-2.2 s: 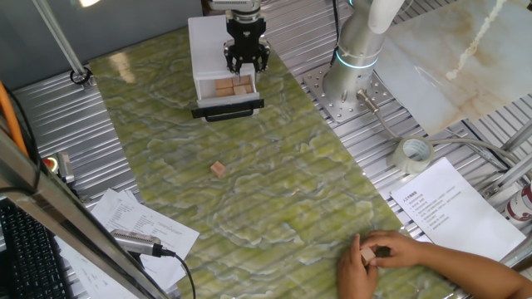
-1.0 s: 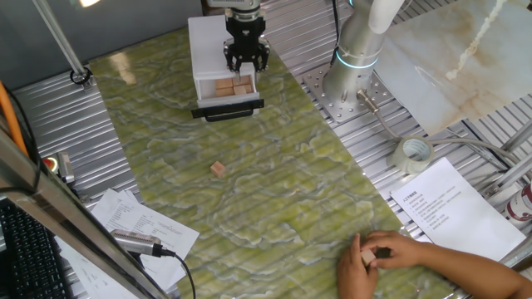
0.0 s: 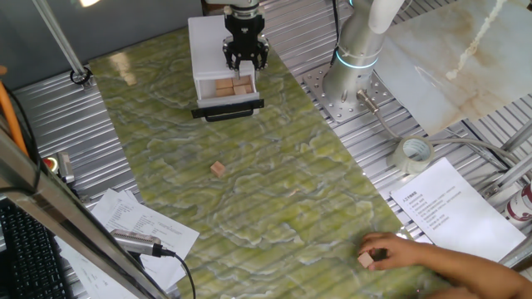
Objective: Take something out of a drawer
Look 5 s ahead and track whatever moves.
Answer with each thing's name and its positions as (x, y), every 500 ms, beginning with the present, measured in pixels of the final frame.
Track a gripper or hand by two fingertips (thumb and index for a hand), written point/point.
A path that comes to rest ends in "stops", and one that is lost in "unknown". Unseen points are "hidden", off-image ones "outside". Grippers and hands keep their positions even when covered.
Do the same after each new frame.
white plastic drawer box with black handle: (224, 68) (224, 68) (207, 75) (193, 81) (187, 85) (182, 88) stops
wooden cube: (243, 90) (243, 90) (231, 95) (220, 100) (215, 103) (211, 106) stops
wooden cube: (366, 260) (355, 262) hidden hidden hidden (355, 262) (355, 262) (355, 260) (355, 259) (357, 259) (360, 257)
hand on the right: (370, 267)/(359, 252) (324, 156)/(316, 141) (276, 124)/(268, 107) (251, 116)/(242, 97) (321, 204)/(304, 181) (375, 272)/(352, 242) (365, 268)/(347, 254) (362, 265)/(346, 256) (362, 264)/(346, 255) (363, 265)/(346, 254) (364, 263)/(351, 252)
gripper: (253, 74)/(239, 74) (253, 74)/(239, 74) (253, 74)/(239, 74) (253, 73)/(239, 73) (252, 69)/(238, 70) (251, 67)/(237, 69) (250, 56)/(236, 59) (247, 52)/(234, 57) (247, 52)/(236, 56) (244, 52)/(238, 55) (249, 51)/(236, 56)

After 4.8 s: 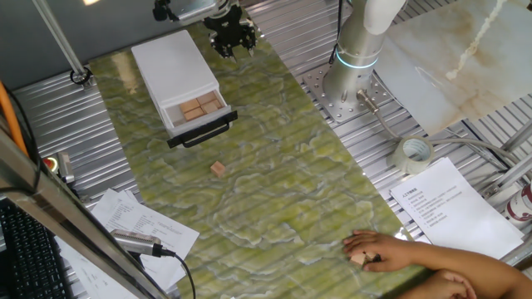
hand on the right: (365, 267)/(347, 253) (364, 265)/(349, 251) (366, 259)/(353, 244) (367, 251)/(358, 238) (366, 251)/(357, 240) (368, 262)/(356, 243) (369, 267)/(354, 247) (369, 265)/(355, 247) (370, 264)/(357, 246) stops
gripper: (248, 51)/(236, 55) (247, 50)/(235, 57) (248, 50)/(236, 56) (248, 50)/(235, 56) (248, 51)/(235, 56) (255, 55)/(240, 61) (261, 46)/(239, 56) (260, 47)/(239, 57) (264, 46)/(237, 59) (263, 50)/(241, 59) (260, 47)/(238, 56)

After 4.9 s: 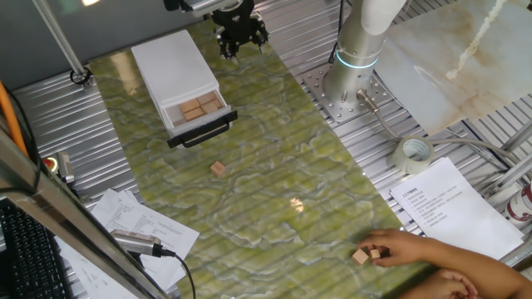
gripper: (259, 47)/(238, 56) (258, 48)/(236, 57) (255, 49)/(234, 58) (258, 48)/(237, 57) (258, 48)/(237, 56) (257, 49)/(235, 57) (229, 58)/(207, 67) (229, 60)/(207, 68) (228, 60)/(206, 69) (228, 61)/(205, 68) (223, 68)/(201, 76)

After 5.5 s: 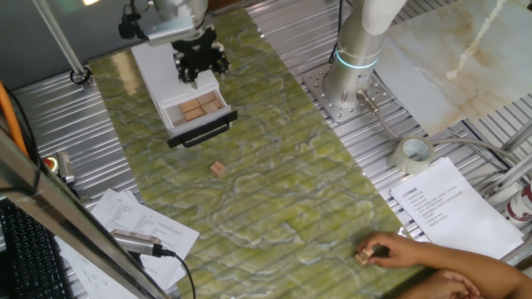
gripper: (216, 78)/(193, 85) (211, 88)/(189, 95) (214, 95)/(192, 102) (215, 99)/(193, 106) (215, 99)/(195, 106) (218, 102)/(198, 110) (218, 103)/(198, 110) (218, 105)/(199, 112) (215, 107)/(202, 111) (207, 106)/(198, 110) (207, 102)/(198, 106)

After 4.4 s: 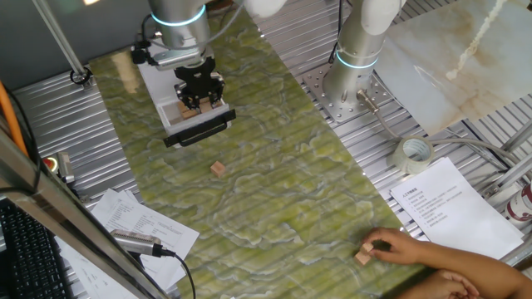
wooden cube: (205, 106) (204, 106) (202, 106) (197, 107) (196, 110) (196, 110) (195, 111) (195, 112) (192, 122) (188, 142) (188, 154)
gripper: (207, 106)/(198, 110) (207, 102)/(198, 106) (201, 100)/(191, 103) (200, 105)/(190, 108) (201, 107)/(190, 109) (201, 106)/(191, 108) (200, 107)/(190, 108) (201, 106)/(191, 107) (192, 126)/(181, 127) (193, 143)/(182, 144) (192, 155)/(181, 155)

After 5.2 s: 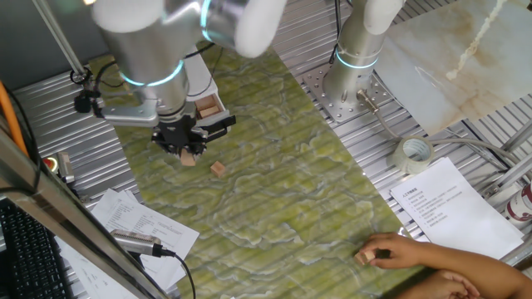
wooden cube: (188, 158) (181, 170) (173, 185) (168, 194) stops

